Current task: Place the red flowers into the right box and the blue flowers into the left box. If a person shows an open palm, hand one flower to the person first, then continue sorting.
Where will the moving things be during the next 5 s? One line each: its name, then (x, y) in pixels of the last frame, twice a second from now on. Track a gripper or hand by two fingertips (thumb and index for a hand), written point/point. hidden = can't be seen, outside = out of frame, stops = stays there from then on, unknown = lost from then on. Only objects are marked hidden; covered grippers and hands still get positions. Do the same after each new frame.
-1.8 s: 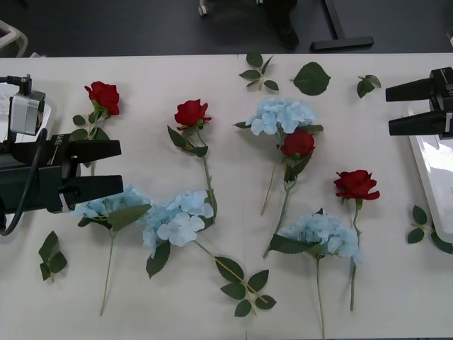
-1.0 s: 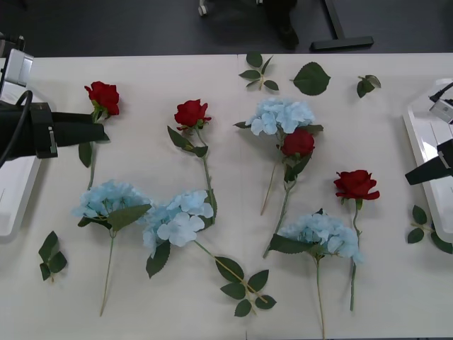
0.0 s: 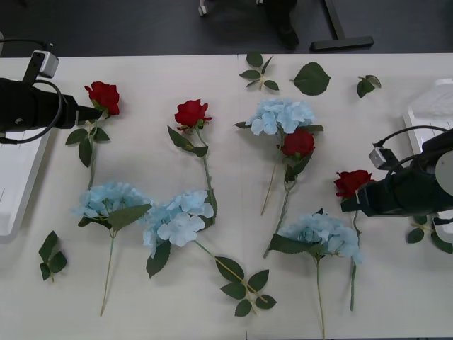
red rose: (356, 216) (356, 216) (356, 216) (360, 214) (365, 212) (422, 146) hidden hidden (448, 139) stops
red rose: (99, 119) (99, 119) (99, 119) (99, 119) (99, 119) (104, 117) (121, 104) (115, 79) (128, 58) (189, 58) (243, 63)
robot's left gripper: (95, 113)/(65, 107) (108, 129)/(77, 122) (115, 124)/(84, 117) (124, 129)/(93, 122) (114, 128)/(99, 125) (104, 121)/(104, 121) (121, 109)/(121, 109) (117, 93)/(117, 93) (123, 53)/(123, 53) (185, 46)/(185, 46) (248, 56)/(248, 56)
robot's right gripper: (345, 207)/(379, 208) (341, 204)/(376, 203) (335, 210)/(370, 209) (344, 208)/(358, 208) (360, 204)/(361, 204) (410, 140)/(410, 140) outside outside (452, 134)/outside (434, 129)/outside (363, 143)/(364, 132)

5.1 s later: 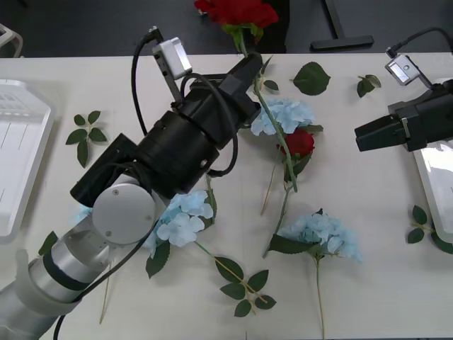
red rose: (253, 64) (256, 64) (256, 64) (256, 64) (253, 64) (318, 73) (382, 82) hidden hidden hidden hidden
robot's left gripper: (256, 56)/(255, 56) (259, 56)/(259, 56) (259, 56)/(259, 56) (259, 56)/(259, 56) (269, 56)/(250, 56) (281, 55)/(241, 57) (273, 59)/(238, 63) (178, 124)/(162, 110) (82, 227)/(69, 217) (105, 262)/(79, 251) (120, 269)/(89, 252)
robot's right gripper: (357, 142)/(355, 134) (322, 160)/(318, 145) (276, 166)/(276, 154) (274, 162)/(274, 162) (274, 162)/(274, 162) (285, 162)/(285, 162) (391, 160)/(391, 160) outside outside outside (423, 161)/outside

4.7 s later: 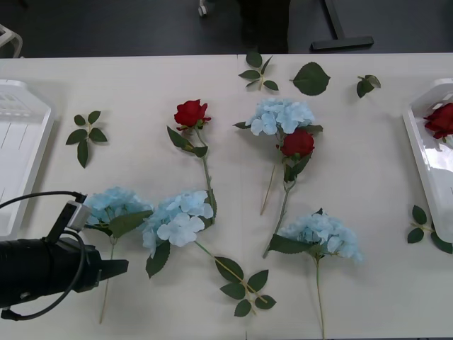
blue hydrangea: (114, 226) (114, 226) (114, 226) (115, 220) (94, 196) (26, 142) hidden hidden (1, 135) stops
blue hydrangea: (319, 248) (319, 248) (319, 248) (319, 248) (319, 248) (319, 248) (318, 248) (316, 241) (325, 193) (298, 107) (209, 45)
robot's left gripper: (124, 265)/(96, 251) (118, 268)/(87, 250) (133, 265)/(103, 248) (121, 257)/(116, 254) (98, 225)/(97, 225) outside outside outside outside outside (40, 151)/(1, 166)
robot's right gripper: outside (377, 158)/(410, 165) (339, 210)/(378, 214) (322, 258)/(365, 258) (302, 280)/(344, 280) (290, 274)/(329, 276) (297, 274)/(327, 275) (307, 273)/(307, 273) (330, 214)/(330, 214) (286, 140)/(287, 140) (205, 76)/(206, 76)

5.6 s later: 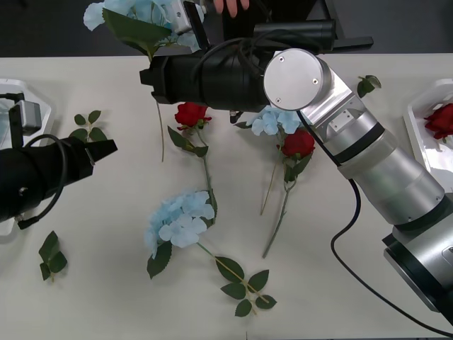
blue hydrangea: (145, 36) (149, 26) hidden hidden hidden hidden hidden hidden hidden hidden hidden
human hand: (200, 0)/(219, 13) (183, 34)/(204, 64) (171, 57)/(197, 87) outside outside outside outside outside outside outside outside
robot's left gripper: (110, 145)/(80, 160) (134, 163)/(100, 165) (134, 163)/(100, 164) (134, 163)/(100, 164) (134, 163)/(100, 164) (134, 163)/(100, 164) (134, 163)/(100, 164) (134, 163)/(100, 164) (134, 162)/(100, 164) (136, 169)/(102, 171) (156, 188)/(127, 201)
robot's right gripper: (141, 73)/(142, 73) (139, 74)/(140, 74) outside outside outside outside outside (205, 61)/(238, 63) (246, 134)/(284, 137) (266, 160)/(302, 165) (272, 169)/(307, 175)

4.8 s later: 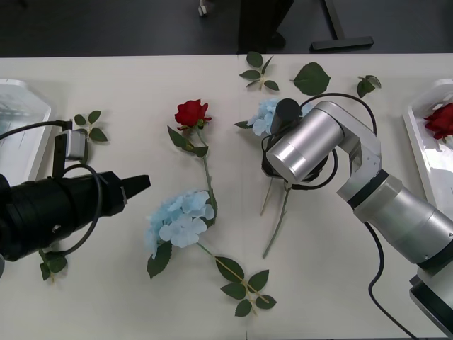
red rose with leaves: (292, 172) (292, 172) (290, 173) (292, 173) (311, 169) (329, 164) (344, 160) stops
blue hydrangea: (186, 232) (186, 232) (186, 232) (186, 232) (184, 231) (181, 231) (175, 225) (148, 193) (132, 174) hidden hidden
blue hydrangea: (279, 131) (282, 132) (286, 136) (293, 138) (309, 131) (325, 125) (337, 120) (336, 122) (334, 123) (332, 123) (329, 123)
green leaf sprig: (245, 286) (245, 286) (245, 286) (243, 288) (233, 294) (223, 301) (216, 305) (218, 302) stops
robot's left gripper: (145, 180)/(112, 183) (173, 207)/(144, 222) (203, 241)/(171, 257) (215, 255)/(182, 275) (215, 236)/(184, 252) (193, 243)/(190, 245) (188, 242)/(188, 242) (170, 215)/(170, 215) (90, 175)/(90, 176) outside outside
robot's right gripper: (266, 167)/(302, 172) (274, 170)/(308, 177) (280, 172)/(299, 177) (289, 176)/(289, 176) (329, 154)/(329, 154) (332, 160)/(353, 162) (323, 158)/(358, 165) (346, 143)/(380, 153) (341, 153)/(374, 161) (330, 157)/(363, 162) (341, 160)/(350, 162)

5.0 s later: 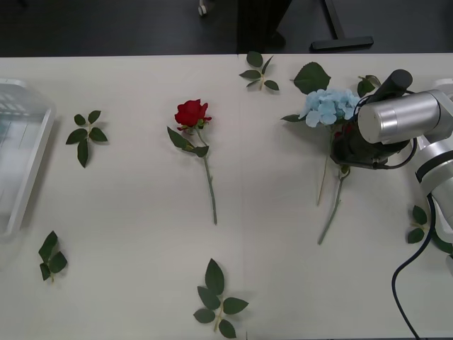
red rose with leaves: (345, 160) (351, 160) (434, 138) hidden hidden hidden hidden hidden hidden hidden hidden
robot's left gripper: outside outside outside outside (28, 161)/outside (97, 155)/(56, 156) (176, 154)/(137, 152) (216, 163)/(179, 159) (230, 172)/(194, 166) (225, 176)/(190, 169) (220, 175)/(195, 170)
robot's right gripper: (341, 160)/(350, 162) (350, 159)/(350, 159) (430, 134)/(431, 134) outside outside outside (375, 110)/(413, 112) (303, 132)/(339, 133) (308, 141)/(344, 140) (320, 145)/(328, 146) (325, 137)/(326, 137)

